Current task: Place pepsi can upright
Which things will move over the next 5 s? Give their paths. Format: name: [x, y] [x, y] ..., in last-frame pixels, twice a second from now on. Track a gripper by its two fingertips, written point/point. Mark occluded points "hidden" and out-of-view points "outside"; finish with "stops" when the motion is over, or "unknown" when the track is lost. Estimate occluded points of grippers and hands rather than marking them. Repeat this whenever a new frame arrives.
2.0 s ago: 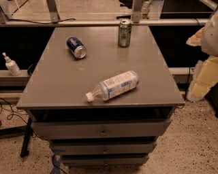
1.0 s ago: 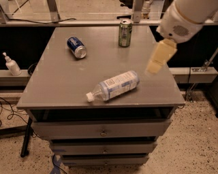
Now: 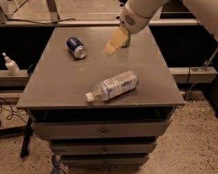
blue pepsi can: [76, 48] [76, 48] [76, 48] [76, 48] [76, 48] [76, 48] [76, 48] [77, 47] [77, 45] [78, 43] [76, 37]
robot gripper: [106, 55]/[120, 27] [99, 53]/[116, 27] [77, 48]/[106, 29] [54, 45]/[88, 30] [43, 47]/[80, 32] [51, 47]/[86, 32] [60, 50]/[92, 34] [63, 51]/[90, 37] [66, 49]/[87, 36] [68, 46]/[84, 36] [66, 39]/[81, 30]

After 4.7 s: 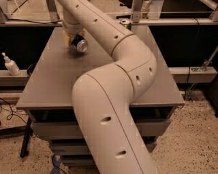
blue pepsi can: [78, 42] [76, 34] [75, 34] [78, 34] [84, 26] [84, 25] [89, 27] [96, 27] [101, 30] [105, 33] [106, 34]
robot gripper: [69, 46]/[83, 35] [65, 36]/[79, 27] [64, 34]/[76, 25] [66, 33]/[74, 24] [73, 24]/[79, 18] [73, 23]/[79, 17] [78, 25]/[84, 19] [85, 26]/[91, 19] [92, 31]/[97, 22] [96, 35]/[100, 25] [97, 38]/[101, 26]

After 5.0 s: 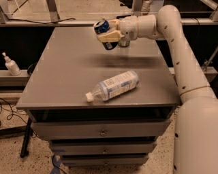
blue pepsi can: [106, 34] [113, 35] [121, 37] [128, 39] [133, 42] [134, 46] [136, 49] [138, 51] stops
robot gripper: [97, 38]/[101, 26] [105, 39]/[109, 27] [114, 41]/[117, 28] [120, 43]/[124, 30] [125, 46]/[129, 34] [126, 49]/[131, 37] [129, 52]/[133, 40] [131, 54]/[136, 42] [137, 59]/[142, 40] [146, 58]/[153, 30] [159, 46]/[168, 13]

